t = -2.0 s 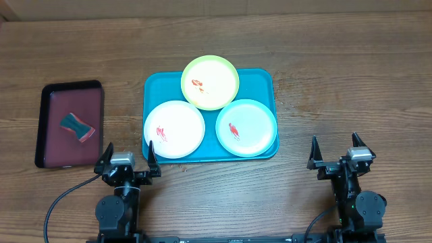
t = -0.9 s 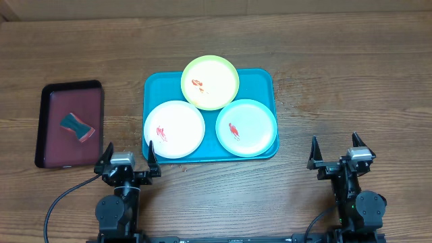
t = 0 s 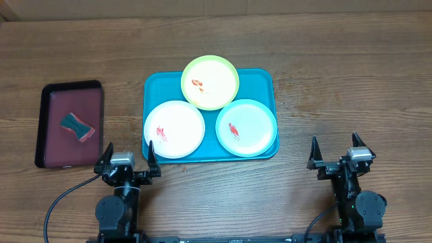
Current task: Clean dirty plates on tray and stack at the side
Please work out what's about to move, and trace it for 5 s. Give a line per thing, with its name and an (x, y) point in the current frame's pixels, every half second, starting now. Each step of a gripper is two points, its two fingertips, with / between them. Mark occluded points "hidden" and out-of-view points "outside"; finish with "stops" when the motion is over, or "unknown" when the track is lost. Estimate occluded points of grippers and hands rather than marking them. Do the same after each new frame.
robot's left gripper: (113, 144)/(150, 141) (120, 131)/(156, 136) (80, 110)/(125, 104) (52, 84)/(91, 65) (16, 116)/(42, 88) (57, 132)/(76, 110) (67, 137)/(82, 119) (68, 140)/(83, 124) (83, 139)/(85, 137) (64, 139)/(86, 118) (73, 131)/(73, 131)

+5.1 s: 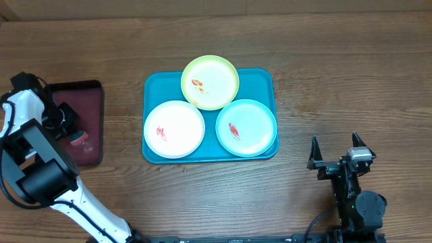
green and pink sponge: (74, 132) (50, 91) (73, 123) (59, 98) (103, 101) (146, 90) (164, 108) (179, 124) stops
robot's left gripper: (74, 132)/(74, 132) (48, 85)/(48, 85) (74, 125)/(74, 124) (43, 80)/(43, 80) (90, 100)/(90, 100) (155, 91)/(155, 91) (179, 119)/(179, 119) (177, 123)/(188, 119) (126, 93)/(150, 78) (129, 90)/(149, 79) (132, 91)/(146, 82)
robot's right gripper: (314, 137)/(352, 133) (314, 137)/(352, 133) (314, 137)/(352, 134) (314, 137)/(352, 134) (314, 137)/(352, 134) (314, 137)/(352, 134) (314, 137)/(352, 134) (315, 137)/(352, 133) (319, 139)/(364, 125) (311, 83)/(346, 66) (223, 85)/(236, 83)

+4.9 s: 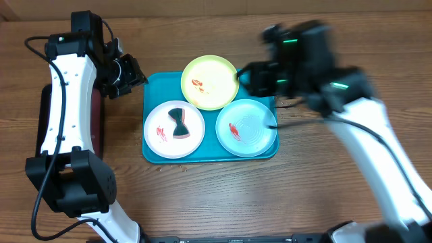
green and pink sponge: (179, 124) (179, 124) (179, 124) (179, 124) (180, 124) (180, 124) (178, 123) (182, 124) (160, 130) (179, 118) (182, 121)
robot's left gripper: (132, 91)/(146, 82) (132, 91)/(146, 83) (137, 90)/(148, 84) (165, 106)/(173, 103) (175, 118)/(184, 115) (175, 124)/(182, 121) (177, 123)/(178, 122) (184, 124)/(184, 124) (146, 135)/(146, 135) (180, 112)/(180, 112) (174, 121)/(174, 121)
robot's right gripper: (234, 79)/(247, 78) (195, 110)/(206, 108) (199, 114)/(210, 112) (203, 117)/(207, 117) stops

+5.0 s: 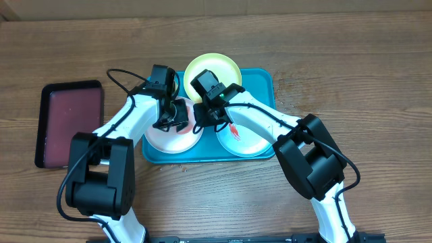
green and pink sponge: (182, 121) (167, 132) (187, 115) (187, 120) (186, 125) (161, 134) (177, 121) (182, 120) (180, 127) (185, 136) (179, 135)
robot's left gripper: (174, 121)/(174, 121) (166, 131)/(166, 131) (187, 114)/(187, 114) (168, 115)/(168, 115) (191, 122)/(192, 122) (156, 131)/(156, 131) (182, 112)/(182, 112) (179, 124)/(179, 124) (162, 128)/(162, 128) (191, 135)/(191, 135) (180, 139)/(181, 139)

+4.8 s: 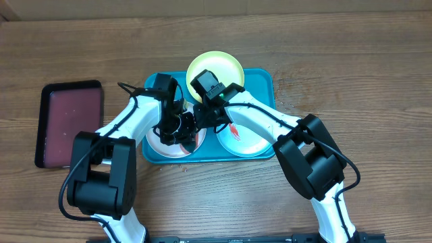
green and pink sponge: (188, 140) (164, 129) (173, 116) (181, 123) (152, 127) (140, 97) (105, 107) (83, 113) stops
white plate: (176, 129) (174, 126) (174, 124) (175, 126) (175, 126) (175, 126) (173, 107) (172, 92) (174, 80) (179, 80) (293, 49)
robot's left gripper: (192, 141)/(192, 141) (157, 129)/(157, 129) (178, 109)/(178, 109) (181, 124)/(181, 124) (146, 119)/(146, 119) (136, 93)/(136, 93) (90, 107)/(90, 107) (79, 112)/(79, 112) stops
robot's right gripper: (205, 120)/(205, 120) (204, 120)/(204, 120) (204, 119)/(205, 119) (205, 119)/(205, 119) (204, 120)/(204, 120) (205, 116)/(205, 116) (210, 86)/(210, 86) (182, 82)/(182, 82) (182, 70)/(182, 70) (205, 57)/(205, 57) (328, 53)/(328, 53)

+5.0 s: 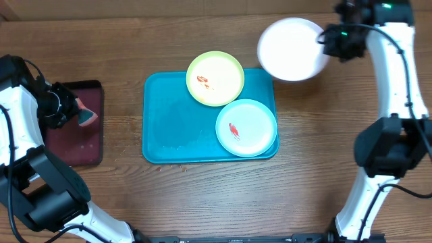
green and pink sponge: (84, 113) (86, 111) (84, 117) (82, 124) (81, 125) (79, 127) (78, 129) stops
white plate: (293, 49) (304, 77) (307, 86) stops
yellow plate: (215, 78) (215, 78) (215, 78) (215, 78) (215, 78) (215, 78) (215, 78) (215, 78) (210, 83) (201, 90) (192, 98)
robot's left gripper: (80, 111)/(80, 111) (82, 109)/(83, 109) (72, 109)/(72, 108) (70, 132)/(85, 115) (69, 126)/(80, 115) (78, 124)/(78, 124) (72, 137)/(80, 128) (68, 141)/(82, 125) (67, 144)/(87, 120) stops
robot's right gripper: (328, 53)/(328, 53) (334, 87)/(337, 89) (315, 75)/(330, 79) (262, 61)/(293, 57) (236, 66)/(266, 57) (236, 68)/(265, 62) (238, 71)/(268, 68) (236, 77)/(264, 75) (236, 71)/(256, 70) (236, 72)/(242, 71) (222, 87)/(222, 87)

